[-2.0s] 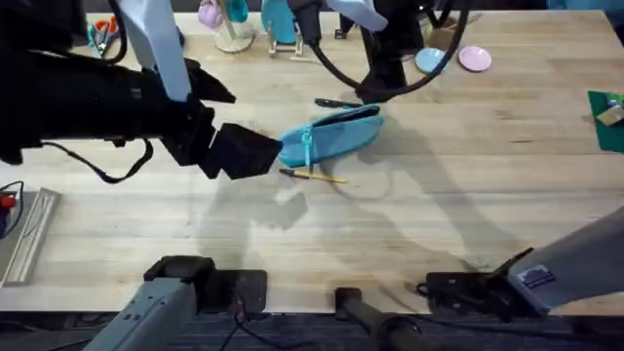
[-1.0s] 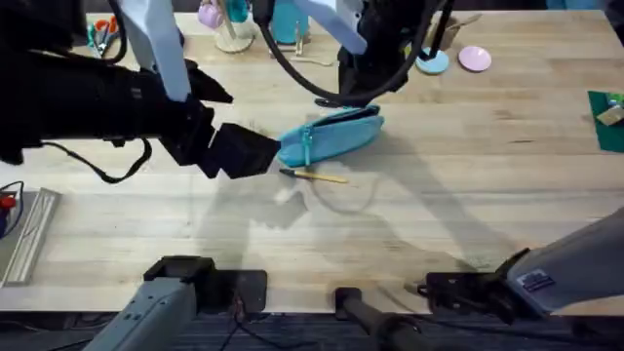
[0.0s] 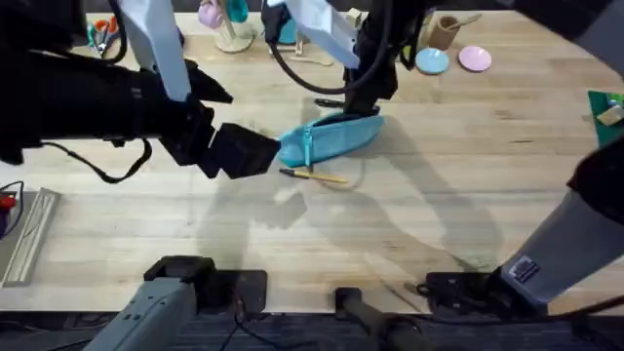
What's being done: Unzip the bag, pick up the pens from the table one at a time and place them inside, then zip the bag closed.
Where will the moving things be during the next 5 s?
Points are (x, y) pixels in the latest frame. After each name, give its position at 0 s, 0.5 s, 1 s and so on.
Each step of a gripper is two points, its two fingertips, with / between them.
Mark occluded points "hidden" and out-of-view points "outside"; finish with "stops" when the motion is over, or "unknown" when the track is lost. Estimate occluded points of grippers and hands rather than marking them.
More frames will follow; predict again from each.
robot's right gripper: (346, 113)/(346, 113) (339, 127)/(339, 127) (335, 135)/(335, 123) (336, 147)/(333, 113) (335, 147)/(333, 113) (327, 104)/(339, 64) (348, 56)/(380, 30) (350, 61)/(383, 39) (343, 71)/(376, 57) (337, 87)/(372, 77) (330, 106)/(360, 88)

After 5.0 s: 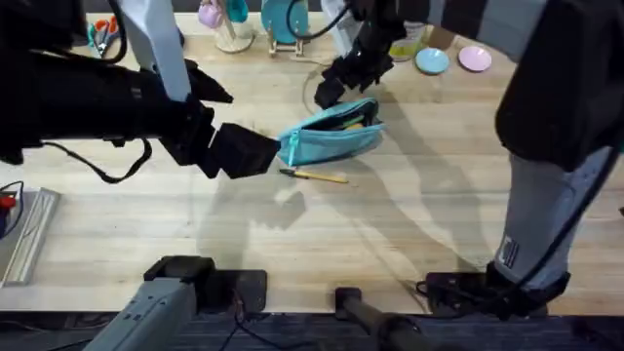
black pen: (341, 104) (341, 104) (344, 97) (347, 90) (357, 61) (359, 26) (367, 19) (368, 72) (357, 107) (350, 118) (345, 123)
robot's left gripper: (233, 100)/(275, 138) (233, 100)/(275, 138) (233, 100)/(275, 138) (233, 100)/(275, 138) (233, 100)/(275, 138) (233, 100)/(275, 138) (234, 109)/(275, 146) (234, 155)/(272, 189) (233, 164)/(272, 198) stops
robot's right gripper: (330, 106)/(360, 88) (335, 108)/(357, 88) (344, 97)/(345, 96) (345, 93)/(345, 93) (352, 49)/(352, 49) (358, 29)/(358, 29) (372, 23)/(372, 23) (366, 72)/(366, 72) (357, 107)/(357, 107) (354, 124)/(354, 124) (340, 127)/(340, 126)

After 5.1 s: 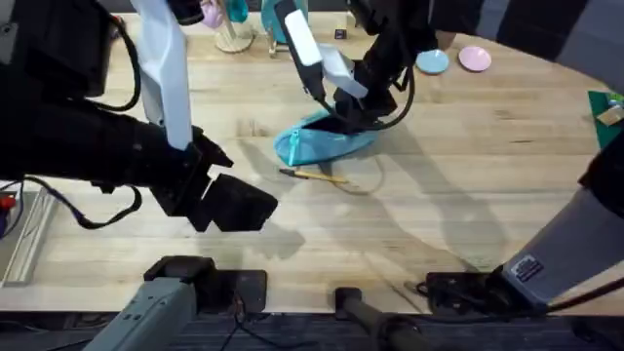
robot's left gripper: (233, 164)/(272, 198) (233, 164)/(272, 198) (233, 164)/(272, 198) (233, 164)/(272, 198) (233, 164)/(272, 198) (233, 164)/(272, 198) (231, 164)/(270, 198) (232, 152)/(271, 186) (273, 140)/(307, 175) (246, 156)/(293, 139) (250, 179)/(300, 150)
robot's right gripper: (339, 129)/(339, 128) (345, 146)/(332, 114) (345, 150)/(332, 111) (351, 151)/(338, 110) (365, 121)/(357, 70) (366, 118)/(359, 66) (367, 120)/(360, 69) (364, 120)/(364, 71) (363, 122)/(367, 75) (367, 101)/(385, 52) (380, 89)/(405, 44)

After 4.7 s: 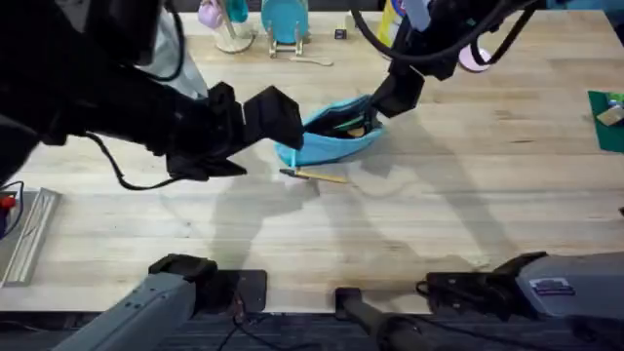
robot's left gripper: (245, 167)/(293, 143) (252, 177)/(301, 146) (268, 177)/(314, 145) (283, 171)/(329, 148) (289, 179)/(333, 159) (290, 186)/(331, 164) (293, 182)/(331, 161) (292, 185)/(330, 164) (294, 186)/(317, 174) (301, 184)/(308, 181) (305, 182)/(306, 182)
robot's right gripper: (370, 98)/(391, 50) (393, 77)/(422, 32) (398, 72)/(429, 25) stops

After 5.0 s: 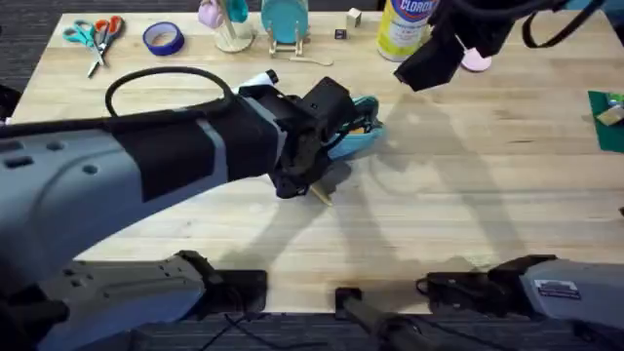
yellow pen with black cap: (308, 182) (305, 183) (312, 142) (319, 100) hidden hidden hidden (338, 126) stops
robot's left gripper: (305, 182)/(306, 182) (301, 178)/(301, 178) (294, 149)/(294, 149) (318, 100)/(318, 101) (337, 96)/(337, 96) (348, 115)/(348, 115) (332, 125)/(333, 125) (324, 94)/(343, 137) (320, 75)/(345, 122) (265, 73)/(303, 119) (227, 96)/(265, 134)
robot's right gripper: (397, 68)/(428, 21) (397, 68)/(428, 21) (396, 67)/(428, 20) (397, 69)/(428, 22) (433, 55)/outside (476, 43)/outside stops

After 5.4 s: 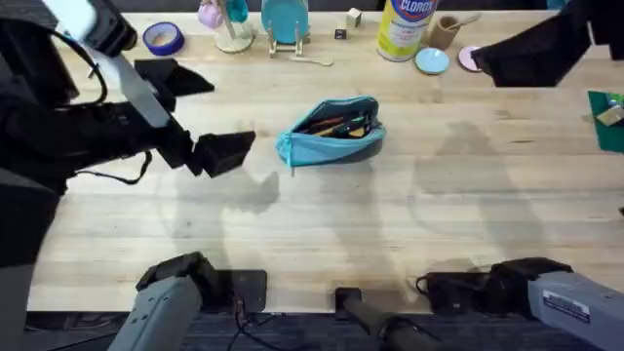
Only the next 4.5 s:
robot's left gripper: (215, 89)/(252, 129) (239, 117)/(266, 163) (235, 122)/(260, 170) stops
robot's right gripper: (476, 48)/outside (476, 48)/outside (476, 48)/outside (425, 66)/(466, 11) (364, 94)/(400, 50) (331, 122)/(367, 69) (327, 160)/(358, 108) (311, 154)/(347, 125) (301, 156)/(339, 144) (291, 159)/(328, 154)

